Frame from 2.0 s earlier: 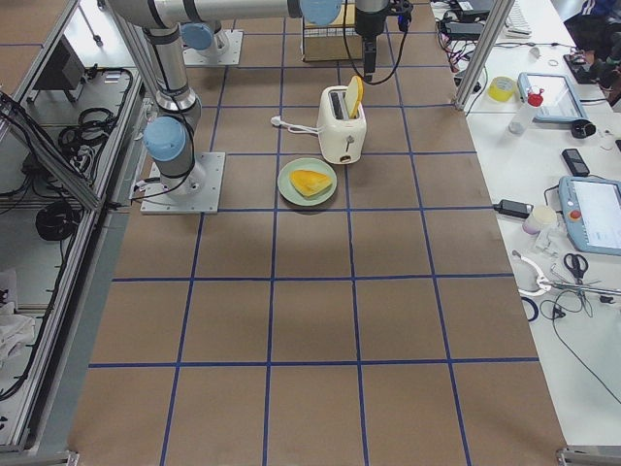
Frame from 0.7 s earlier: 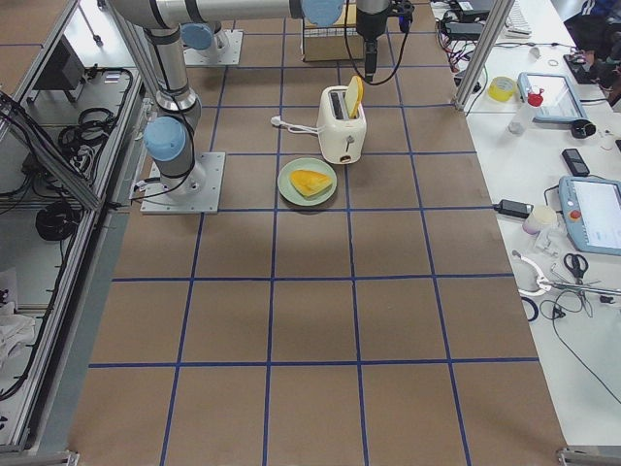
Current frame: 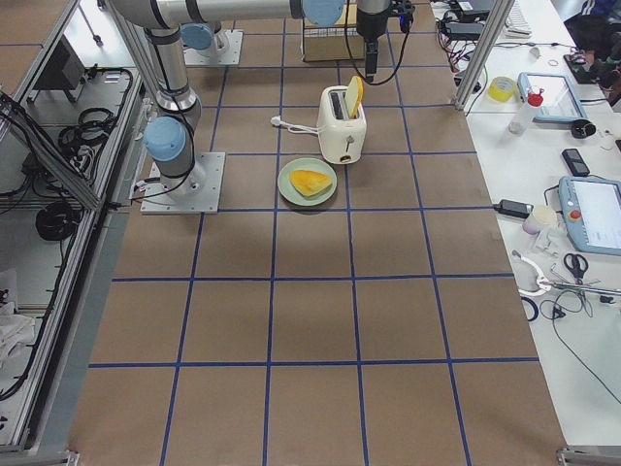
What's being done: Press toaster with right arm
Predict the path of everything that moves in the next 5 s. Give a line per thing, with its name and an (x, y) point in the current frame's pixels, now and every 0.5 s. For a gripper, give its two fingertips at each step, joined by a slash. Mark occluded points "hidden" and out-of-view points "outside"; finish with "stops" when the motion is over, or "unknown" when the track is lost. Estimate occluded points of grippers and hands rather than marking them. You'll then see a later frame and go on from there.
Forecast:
black two-finger gripper: (370, 80)/(370, 78) (369, 77)/(369, 75) (369, 75)/(369, 73) (369, 89)/(369, 87) (369, 102)/(369, 100) (366, 115)/(365, 114) (360, 128)/(359, 126) (355, 140)/(353, 139) stops

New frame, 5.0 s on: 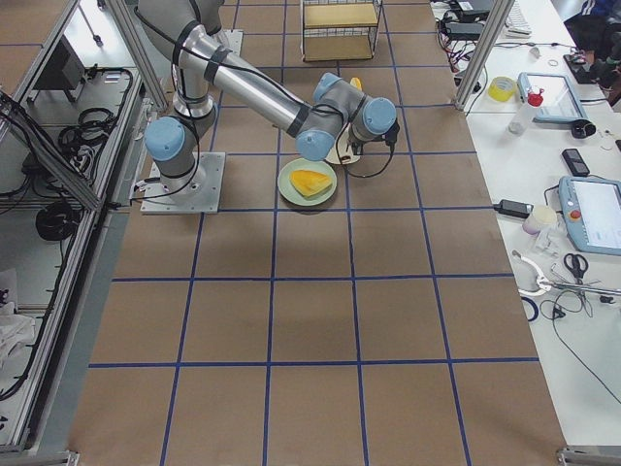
yellow bread slice: (354, 97) (352, 103) (350, 108) (348, 109) hidden hidden (353, 98) stops
toaster lever: hidden hidden (347, 155) (346, 155) (348, 150) (349, 144) stops
black two-finger gripper: (351, 143)/(349, 142) (350, 150)/(348, 149) (349, 156)/(347, 155) (348, 156)/(346, 155) (350, 151)/(348, 150) (352, 145)/(350, 144) (352, 131)/(350, 130) (349, 112)/(347, 111) (342, 92)/(342, 91) (337, 74)/(337, 72) (343, 79)/(343, 77)

